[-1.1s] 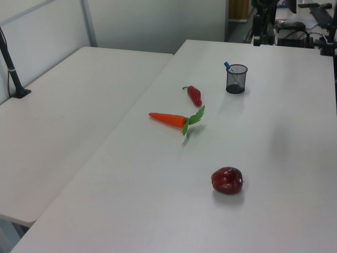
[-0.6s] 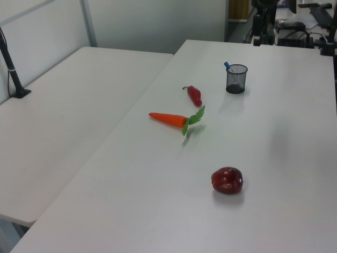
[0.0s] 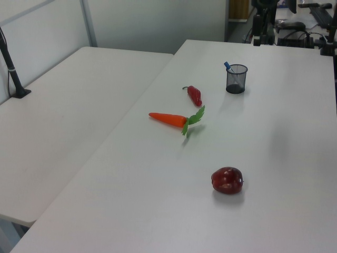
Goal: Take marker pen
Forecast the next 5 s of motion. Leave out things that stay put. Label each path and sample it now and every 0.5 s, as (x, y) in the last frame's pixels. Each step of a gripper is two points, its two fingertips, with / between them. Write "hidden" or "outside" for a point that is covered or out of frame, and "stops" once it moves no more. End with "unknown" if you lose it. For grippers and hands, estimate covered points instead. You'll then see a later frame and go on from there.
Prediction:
blue and white marker pen: (234, 76) (234, 76) (234, 76) (234, 76) (234, 76) (234, 76) (234, 76) (234, 75) (233, 69) (234, 52) (234, 45)
gripper: (263, 35)/(257, 45) (260, 33)/(253, 43) (261, 31)/(253, 40) (251, 39)/(244, 49) (239, 51)/(233, 61) (229, 60)/(225, 68) (227, 64)/(225, 68) (226, 64)/(225, 67) (225, 59)/(224, 61) (228, 39)/(227, 41) (228, 26)/(226, 28)

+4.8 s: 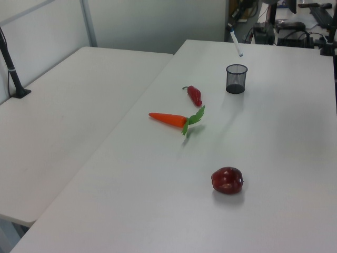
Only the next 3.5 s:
blue and white marker pen: (235, 41) (233, 52) (242, 75) (251, 96) (248, 114) (245, 130) stops
gripper: (229, 27)/(228, 29) (226, 37)/(224, 38) (231, 62)/(229, 64) (239, 88)/(238, 90) (235, 110)/(234, 112) (231, 117)/(229, 121) (228, 103)/(222, 116) (236, 77)/(229, 89)

